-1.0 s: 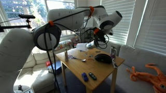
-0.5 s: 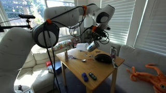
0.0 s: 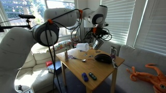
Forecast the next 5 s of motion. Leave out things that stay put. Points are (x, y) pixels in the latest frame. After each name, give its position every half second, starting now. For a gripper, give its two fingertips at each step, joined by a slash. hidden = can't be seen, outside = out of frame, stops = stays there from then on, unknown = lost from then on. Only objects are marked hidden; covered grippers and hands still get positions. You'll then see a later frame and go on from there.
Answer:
white printed cup: (98, 44) (97, 48) (95, 48) (93, 48) stops
translucent plastic cup: (83, 47) (83, 47) (83, 47) (83, 47) (83, 47) (83, 47) (83, 47) (82, 47) (83, 46) (82, 43) (79, 43)
gripper: (97, 41)/(96, 41) (95, 44)/(95, 44) (95, 45)/(92, 44) (97, 41)/(90, 40) (92, 39)/(85, 36) (88, 43)/(82, 40) (86, 46)/(80, 42) (84, 46)/(80, 44) (82, 44)/(81, 44) (79, 41)/(79, 41) (74, 40)/(74, 40)

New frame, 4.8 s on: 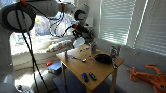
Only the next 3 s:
translucent plastic cup: (79, 42) (79, 45) (80, 47) stops
gripper: (76, 40)/(75, 40) (76, 41)/(75, 41) (77, 43)/(76, 43) (77, 44)/(77, 44) (80, 42)/(75, 42) (83, 34)/(75, 35) (90, 32)/(82, 31)

